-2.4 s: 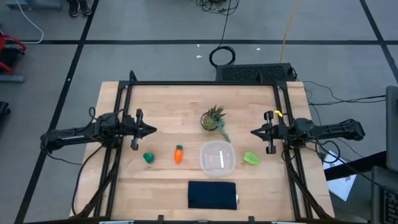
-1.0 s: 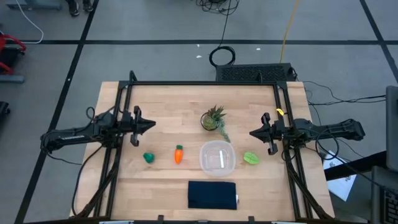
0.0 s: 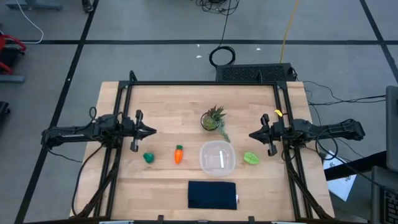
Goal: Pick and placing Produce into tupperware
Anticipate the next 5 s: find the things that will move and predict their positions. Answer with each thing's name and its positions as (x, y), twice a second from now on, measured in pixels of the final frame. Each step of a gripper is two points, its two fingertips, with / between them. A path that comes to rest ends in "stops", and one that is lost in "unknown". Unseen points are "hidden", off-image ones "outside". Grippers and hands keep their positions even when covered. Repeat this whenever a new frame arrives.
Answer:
robot's left gripper: (157, 131)/(157, 132) (160, 127)/(160, 128) (166, 131)/(166, 132) (175, 132)/(174, 133) (179, 137)/(179, 139) (186, 131)/(186, 133) (194, 132)/(194, 134) (191, 144)/(188, 147) (192, 146)/(179, 154) (187, 151)/(173, 155) (185, 153)/(170, 153)

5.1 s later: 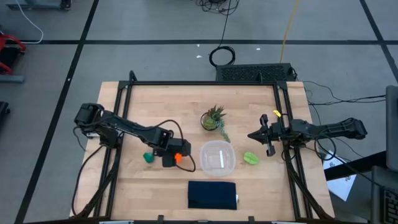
robot's left gripper: (186, 154)/(172, 153) (187, 156)/(172, 155) (186, 155)/(172, 154) (186, 156)/(172, 155) (185, 158)/(171, 157) (185, 158)/(171, 157) (181, 158)/(171, 157) (180, 156)/(173, 156) (185, 151)/(179, 152) (182, 152)/(175, 155) (193, 154)/(187, 159)

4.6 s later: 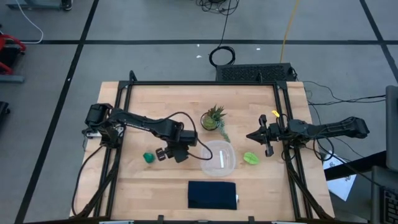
orange toy carrot: hidden hidden (208, 147) (218, 146) (218, 150) (218, 151) hidden hidden hidden hidden (216, 148)
robot's left gripper: (183, 153)/(176, 156) (197, 154)/(192, 160) (211, 145)/(209, 152) (221, 144)/(220, 151) (222, 149)/(221, 156) (222, 148)/(221, 155) (221, 152)/(220, 159) (220, 151)/(219, 157) (218, 151)/(217, 158) (219, 151)/(217, 160) (221, 145)/(219, 155)

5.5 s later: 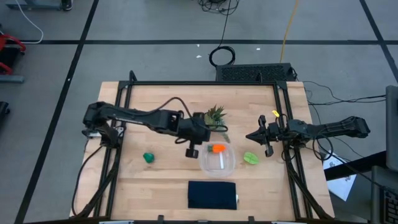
robot's left gripper: (208, 137)/(208, 137) (191, 123)/(191, 123) (175, 116)/(175, 116) (164, 126)/(164, 126) stops
robot's right gripper: (246, 137)/(246, 137) (246, 137)/(246, 137) (246, 137)/(246, 137) (246, 136)/(246, 136) (246, 136)/(246, 136) (246, 140)/(246, 140) (247, 140)/(247, 140) (249, 154)/(249, 154) (254, 156)/(254, 156) stops

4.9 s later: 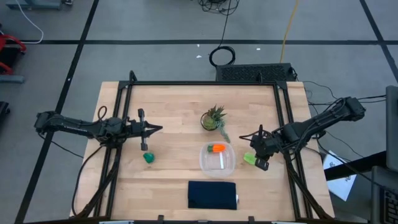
robot's right gripper: (255, 157)/(256, 156) (255, 162)/(256, 152) (251, 166)/(254, 152) (248, 164)/(251, 151) (250, 164)/(253, 152) (250, 162)/(251, 155) (249, 163)/(251, 155) (249, 163)/(250, 157) (250, 167)/(250, 156) (252, 167)/(252, 155) (252, 164)/(252, 156)

